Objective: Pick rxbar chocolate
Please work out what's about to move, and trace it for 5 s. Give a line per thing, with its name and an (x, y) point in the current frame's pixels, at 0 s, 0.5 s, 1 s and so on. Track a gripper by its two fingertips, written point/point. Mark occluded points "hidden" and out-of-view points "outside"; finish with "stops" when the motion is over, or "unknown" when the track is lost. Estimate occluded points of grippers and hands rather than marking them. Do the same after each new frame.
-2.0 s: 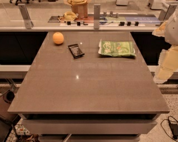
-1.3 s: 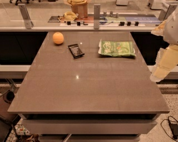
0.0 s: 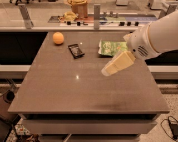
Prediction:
robot gripper: (104, 73)/(124, 37) (96, 72)/(118, 39) (92, 70)/(116, 39) (83, 66)/(107, 41) (76, 63)/(100, 42) (70, 57)/(95, 41) (67, 53)/(91, 39) (62, 52)/(87, 39) (57, 52)/(83, 40) (56, 55)/(82, 45) (56, 57)/(82, 47)

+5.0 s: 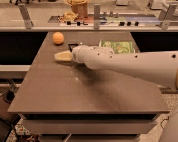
black RXBAR chocolate bar: (76, 51) (76, 51) (75, 51) (71, 52) (68, 53) (68, 52) (69, 49) (72, 45) (78, 38) (85, 32) (90, 27)
robot gripper: (56, 57)/(82, 47) (57, 56)/(81, 47) (63, 53)/(78, 47) (65, 52)/(70, 50) (63, 52)/(66, 51) (63, 51)/(67, 49) (65, 48)/(68, 46) (68, 44)/(71, 43) (74, 38)/(77, 37) (81, 32)/(84, 30) (86, 26)/(89, 25)

